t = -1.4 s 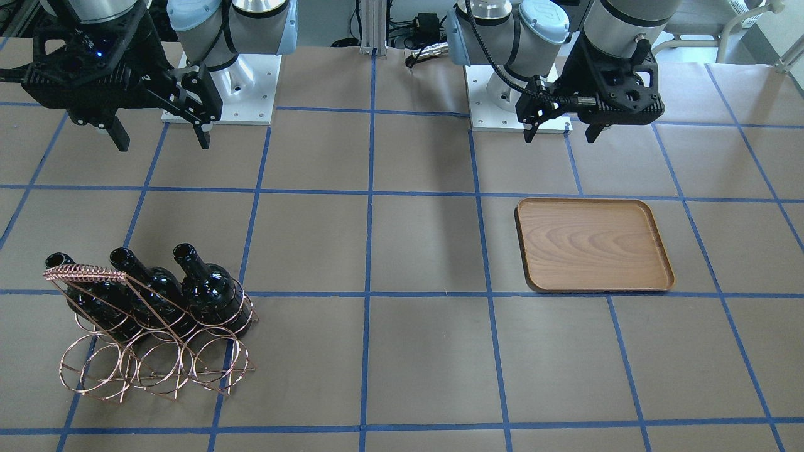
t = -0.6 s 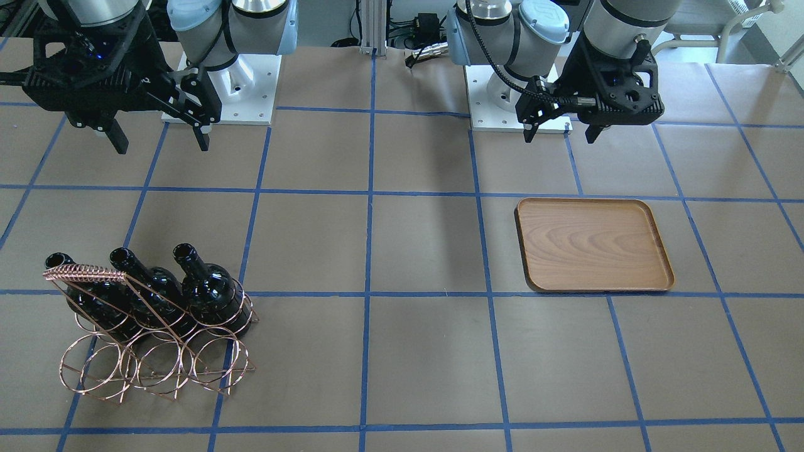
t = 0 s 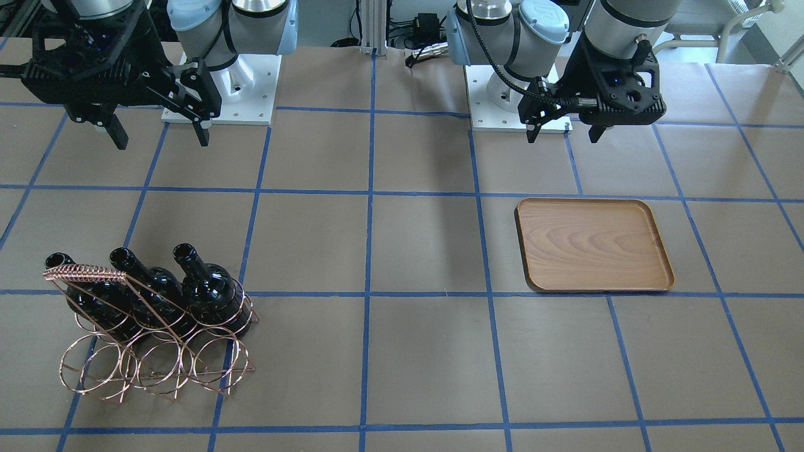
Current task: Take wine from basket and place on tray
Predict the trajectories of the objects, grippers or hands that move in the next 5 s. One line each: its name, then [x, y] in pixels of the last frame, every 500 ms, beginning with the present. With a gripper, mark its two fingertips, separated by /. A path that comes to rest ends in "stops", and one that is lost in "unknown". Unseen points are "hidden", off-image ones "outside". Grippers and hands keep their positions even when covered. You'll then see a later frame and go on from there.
dark wine bottle: [156, 295] [156, 295] [156, 295] [156, 295] [156, 295] [155, 295] [153, 293] [151, 290] [122, 237] [175, 192] [263, 154]
robot's right gripper: [203, 144]/[127, 146] [175, 167]/[101, 170] [156, 228]/[91, 232] [161, 251]/[105, 254] [154, 262]/[118, 264] [150, 275]/[117, 276] [147, 276]/[125, 277] [127, 275]/[104, 276] [86, 213]/[59, 214] [144, 143]/[119, 144] [260, 126]/[238, 125]

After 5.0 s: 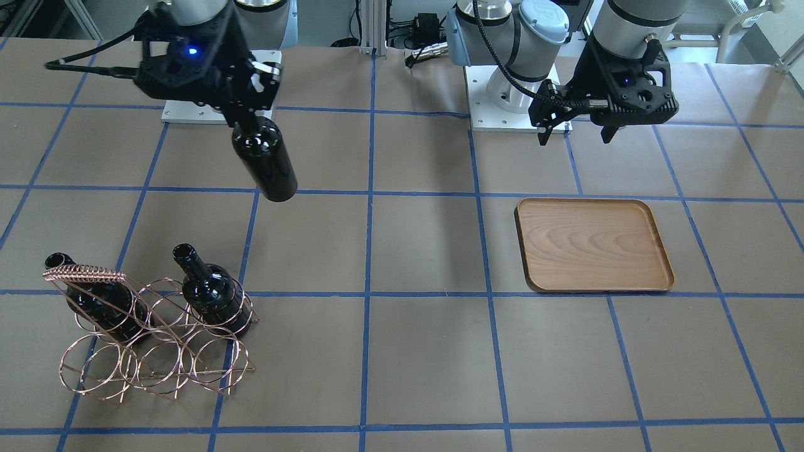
dark wine bottle: [263, 154] [324, 175] [386, 196] [439, 213] stops
robot's left gripper: [603, 139]/[545, 140] [626, 142]/[567, 146] [676, 146]/[618, 150] [698, 141]/[639, 144] [695, 141]/[636, 143] [691, 139]/[631, 141] [651, 149]/[594, 146] [547, 140]/[490, 134] [495, 156]/[442, 149] [478, 177]/[430, 170] [471, 178]/[430, 171]
robot's right gripper: [260, 126]/[238, 125] [368, 156]/[348, 153] [429, 180]/[411, 177] [448, 192]/[430, 190] [462, 186]/[427, 181] [447, 166]/[390, 159] [314, 143]/[251, 137] [246, 129]/[177, 127] [226, 137]/[154, 136] [226, 137]/[153, 136] [215, 138]/[140, 137]

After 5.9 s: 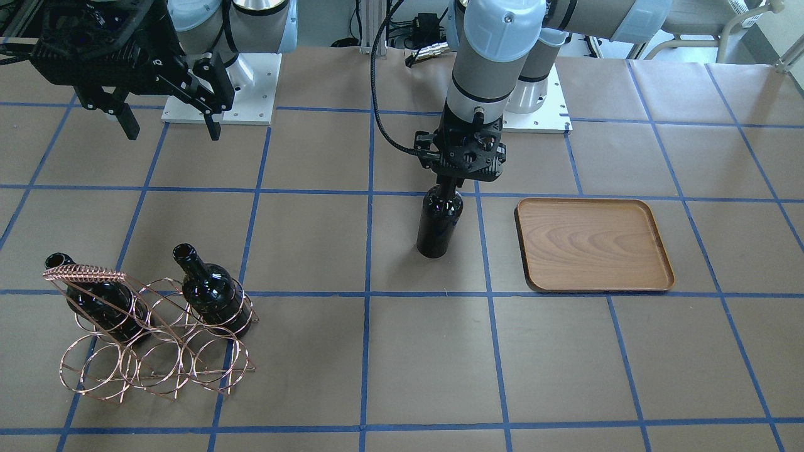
dark wine bottle: [440, 216] [518, 219] [597, 221] [620, 220] stops
robot's left gripper: [463, 178]/[445, 175] [546, 183]/[525, 180] [650, 188]/[629, 185] [661, 175]/[642, 172] [666, 182]/[648, 179] [661, 189]/[644, 185] [676, 182]/[636, 176] [686, 150]/[635, 146] [630, 136]/[574, 136] [569, 134]/[509, 129] [556, 132]/[496, 126]

